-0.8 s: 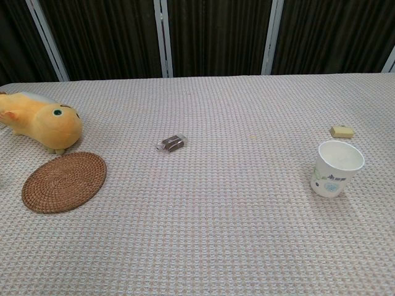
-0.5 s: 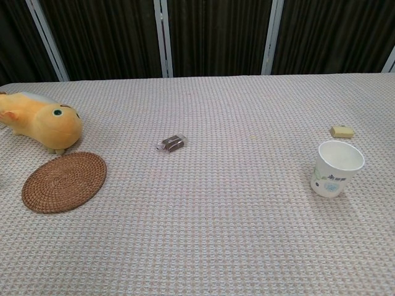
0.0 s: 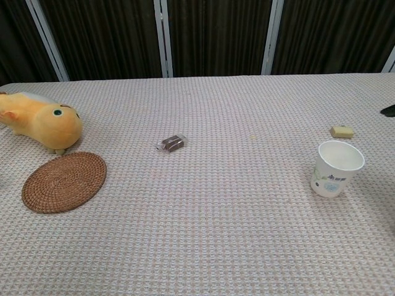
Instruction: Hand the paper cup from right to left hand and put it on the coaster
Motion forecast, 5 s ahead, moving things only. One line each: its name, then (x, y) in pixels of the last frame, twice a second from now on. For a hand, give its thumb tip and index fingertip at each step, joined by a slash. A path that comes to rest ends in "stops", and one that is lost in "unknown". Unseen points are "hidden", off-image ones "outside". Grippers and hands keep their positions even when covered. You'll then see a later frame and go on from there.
white paper cup: (336, 168) (336, 168) (307, 153) (263, 139) (204, 155) (193, 159) (192, 158) (192, 158) (192, 158) (189, 150) (135, 124)
left robot hand: outside outside outside outside outside outside outside (104, 159)/(153, 86) (170, 171)/(210, 122) (182, 163)/(204, 129) (131, 136)/(148, 106)
right robot hand: (394, 182)/(381, 112) (373, 191)/(332, 118) (324, 161)/(295, 112) (263, 135)/(245, 106) (208, 163)/(185, 115) (253, 152)/(218, 81) outside outside outside outside outside

